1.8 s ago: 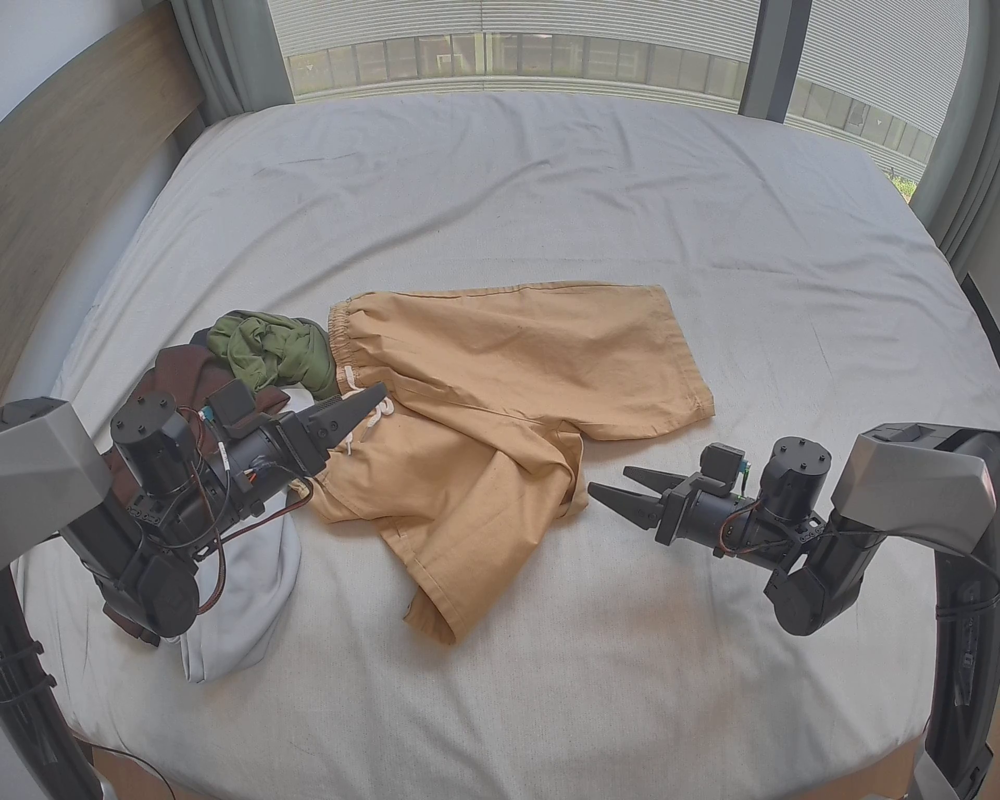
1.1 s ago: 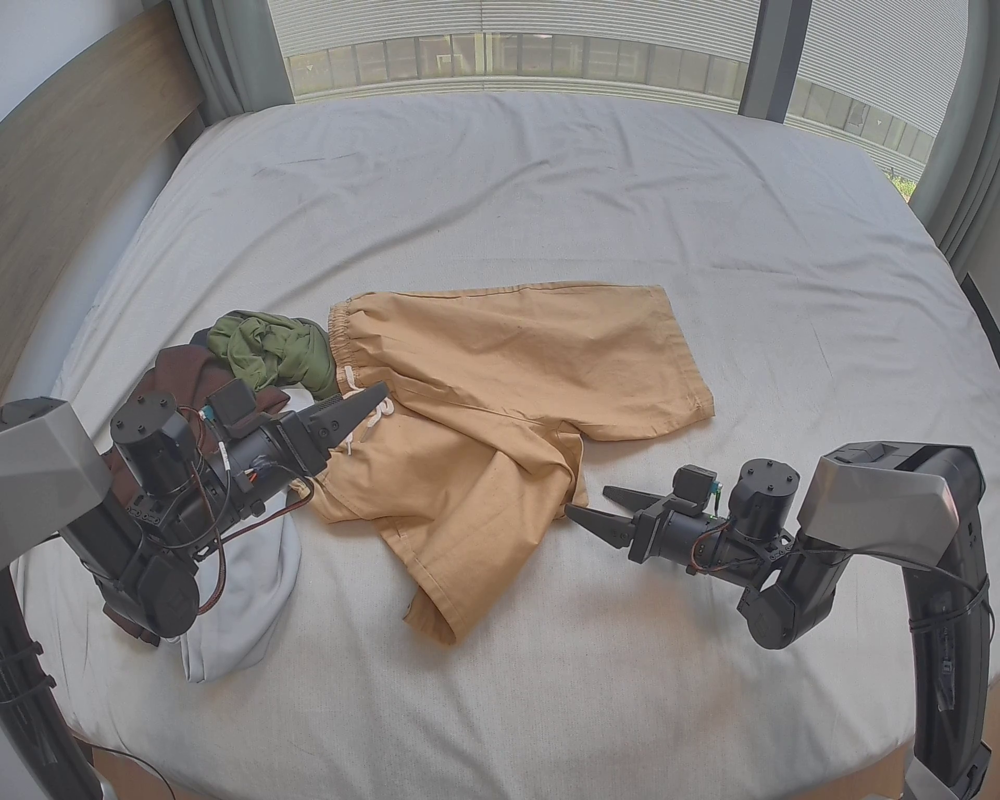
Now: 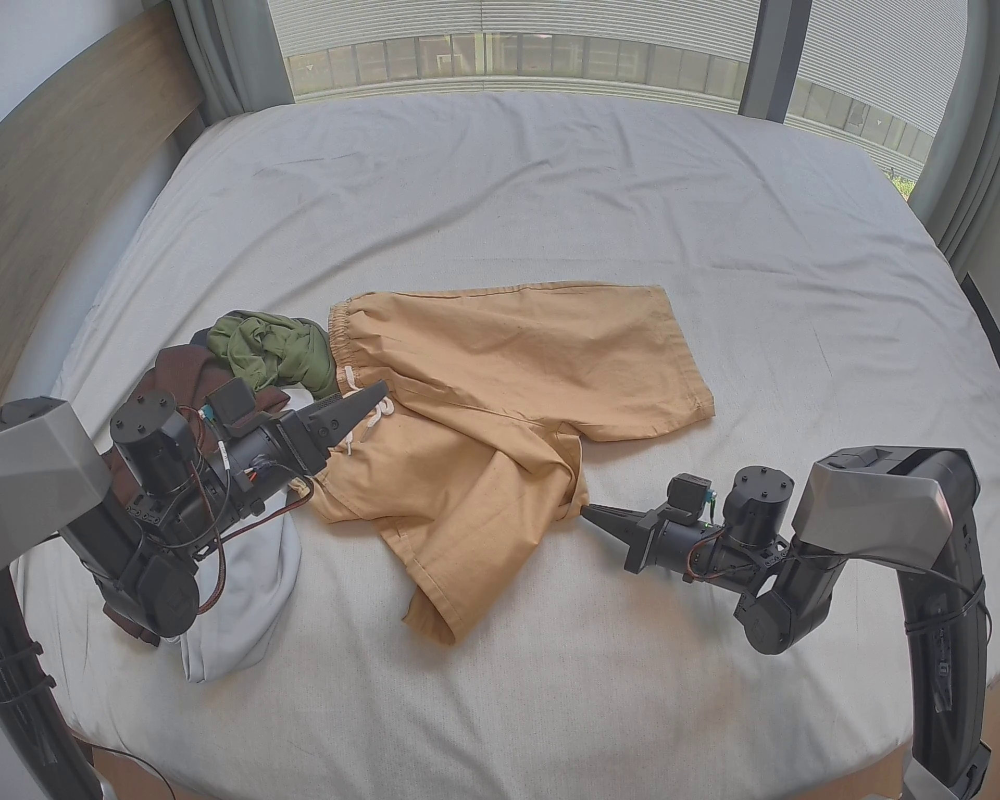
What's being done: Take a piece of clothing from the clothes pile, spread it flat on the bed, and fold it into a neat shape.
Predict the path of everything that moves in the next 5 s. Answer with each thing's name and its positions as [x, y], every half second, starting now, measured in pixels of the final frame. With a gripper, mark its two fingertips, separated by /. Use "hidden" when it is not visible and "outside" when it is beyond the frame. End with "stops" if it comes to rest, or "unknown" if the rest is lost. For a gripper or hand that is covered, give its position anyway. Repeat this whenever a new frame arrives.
robot's right gripper: [585, 505]/[587, 504] [563, 515]/[603, 492] [574, 506]/[578, 504] [584, 502]/[586, 501] [609, 474]/[611, 473] [628, 446]/[629, 445] [633, 435]/[634, 434] [635, 421]/[636, 421] [596, 403]/[598, 402] [590, 414]/[594, 413] [610, 434]/[652, 427]

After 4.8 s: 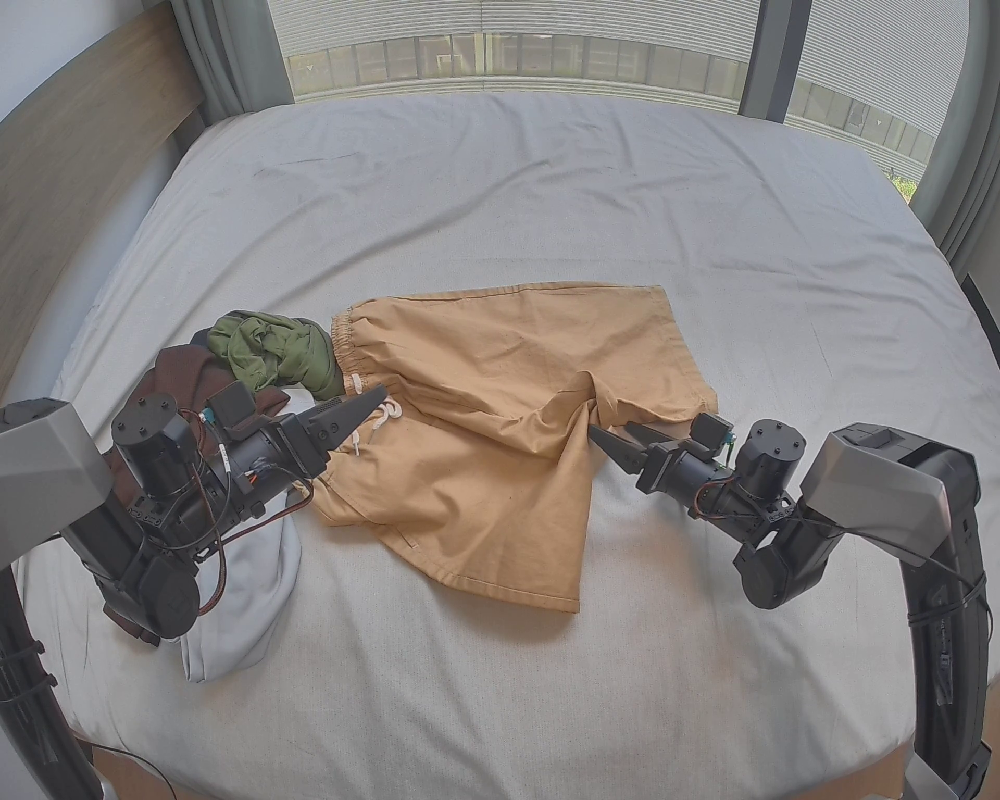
robot's right gripper: [592, 424]/[630, 422] [616, 456]/[660, 442] [594, 466]/[638, 443] [612, 457]/[614, 455] [618, 454]/[620, 453] [615, 459]/[633, 449] [592, 457]/[634, 434] [611, 448]/[613, 447] [629, 473]/[631, 472] [657, 466]/[660, 465] [601, 473]/[647, 445]

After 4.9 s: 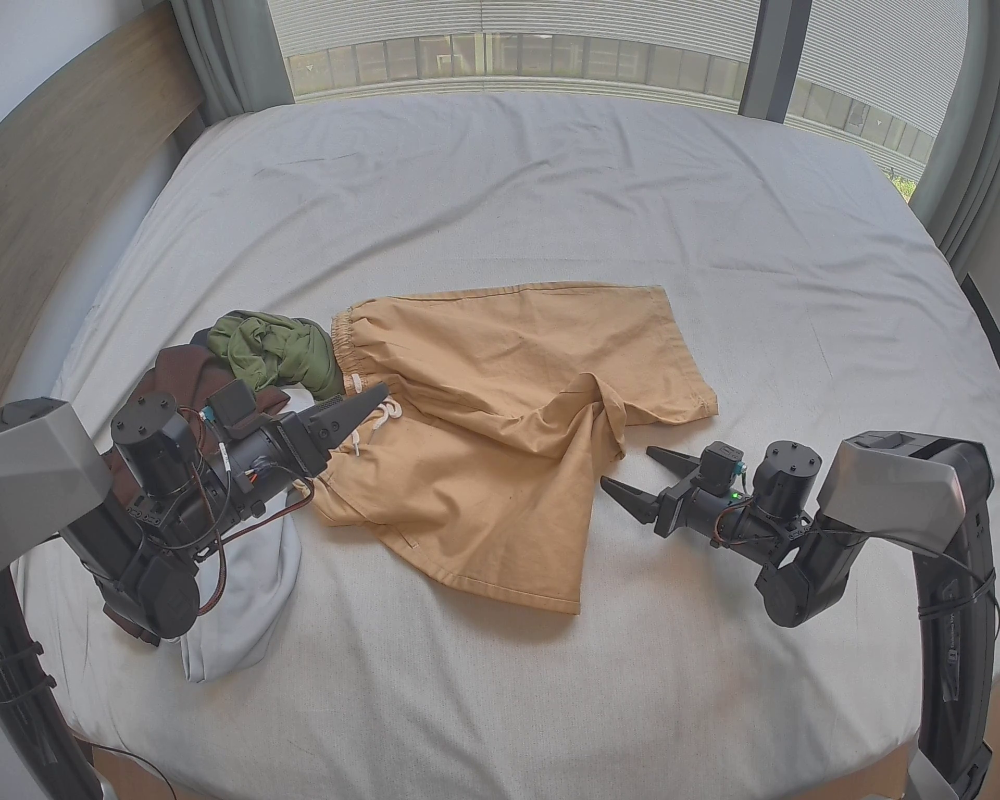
robot's right gripper: [607, 475]/[651, 448] [610, 460]/[624, 452] [615, 460]/[617, 458] [637, 469]/[639, 468] [590, 470]/[637, 441] [606, 455]/[610, 452] [627, 465]/[629, 463] [675, 462]/[678, 460] [698, 463]/[700, 462] [690, 449]/[693, 448] [699, 426]/[702, 425]

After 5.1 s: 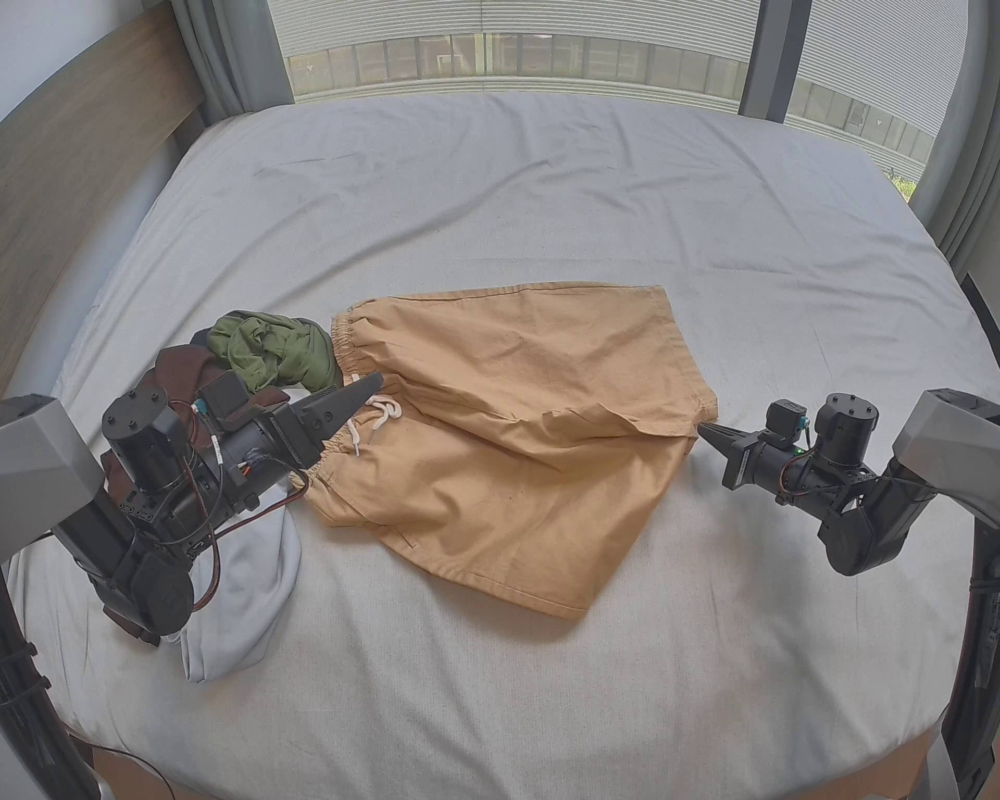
tan drawstring shorts: [516, 430] [516, 430] [516, 430] [516, 430] [517, 430] [513, 423] [509, 415] [505, 409] stops
robot's right gripper: [701, 424]/[704, 423] [697, 439]/[724, 429] [628, 517]/[676, 495] [580, 556]/[630, 537] [605, 549]/[608, 548] [601, 490]/[604, 490] [578, 457]/[581, 457] [560, 429]/[567, 428] [509, 421]/[564, 414] [496, 407]/[552, 401] [483, 476]/[543, 465]

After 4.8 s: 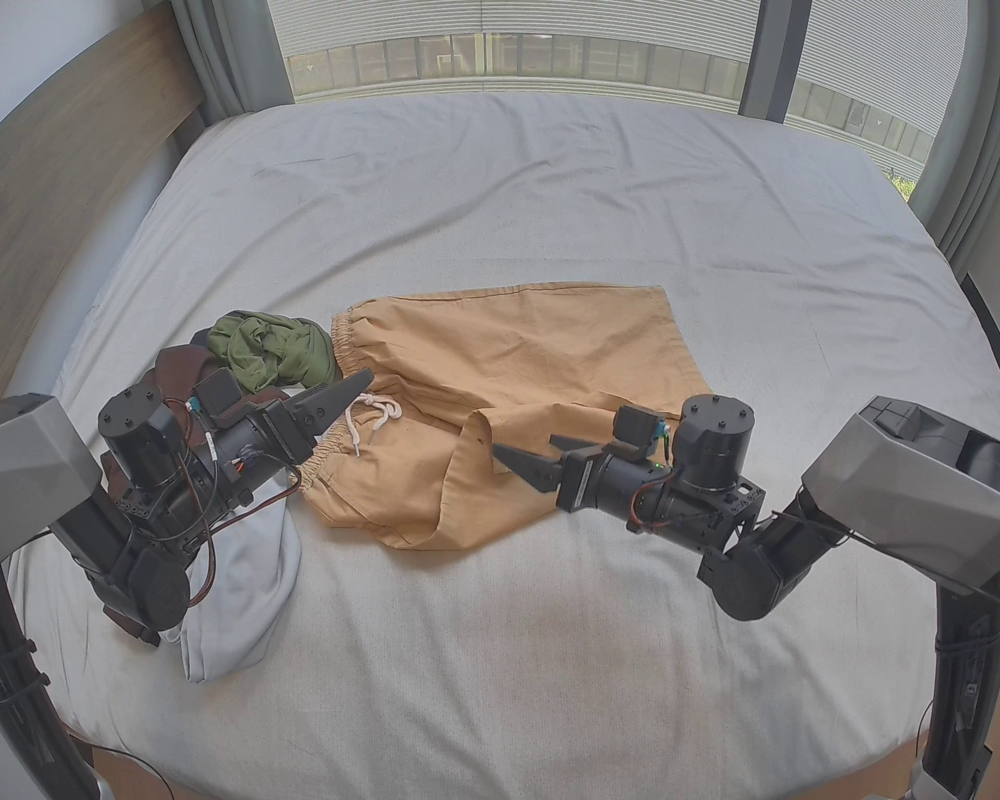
robot's right gripper: [497, 440]/[554, 432] [468, 484]/[527, 475] [443, 473]/[501, 471] [466, 438]/[522, 444] [488, 424]/[542, 432] [539, 375]/[590, 389] [549, 353]/[602, 370] [545, 391]/[602, 407] [567, 432]/[622, 447] [578, 407]/[630, 425] [565, 398]/[611, 414]

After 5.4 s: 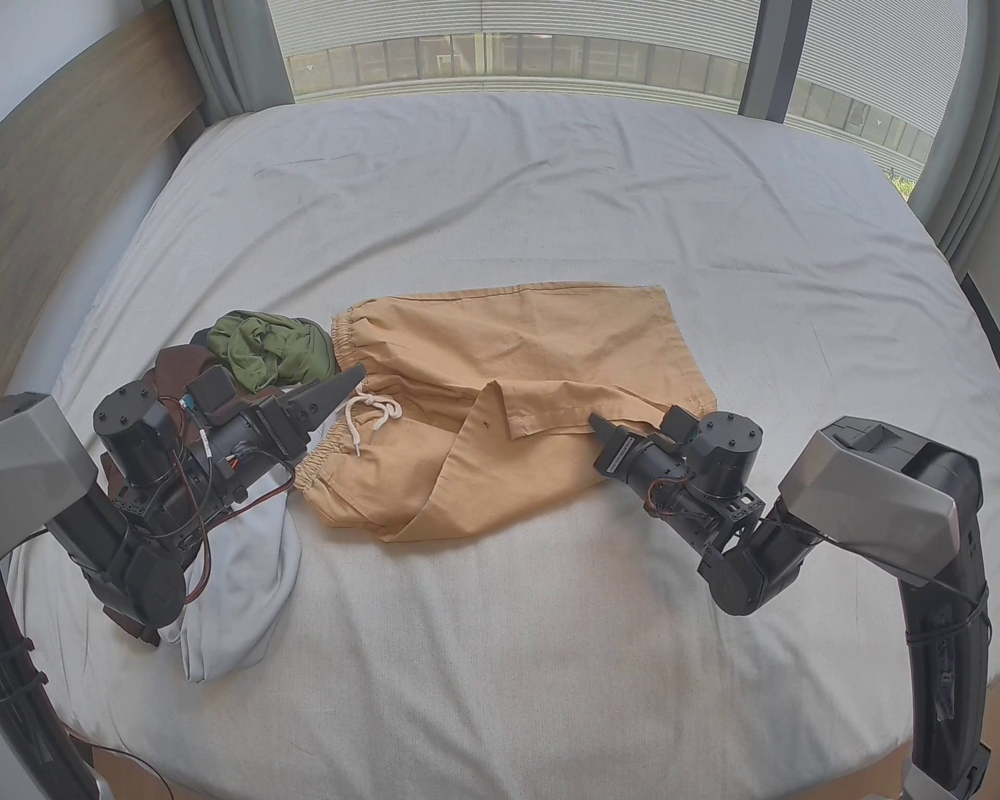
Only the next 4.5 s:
tan drawstring shorts: [502, 403] [503, 402] [520, 422] [523, 427] [527, 433] stops
robot's right gripper: [595, 413]/[597, 413] [666, 420]/[668, 421] [714, 456]/[715, 457] [712, 490]/[714, 491] [718, 494]/[720, 495] [680, 504]/[722, 516] [653, 522]/[695, 530] [696, 453]/[722, 487] [717, 426]/[736, 467] [706, 439]/[726, 479]

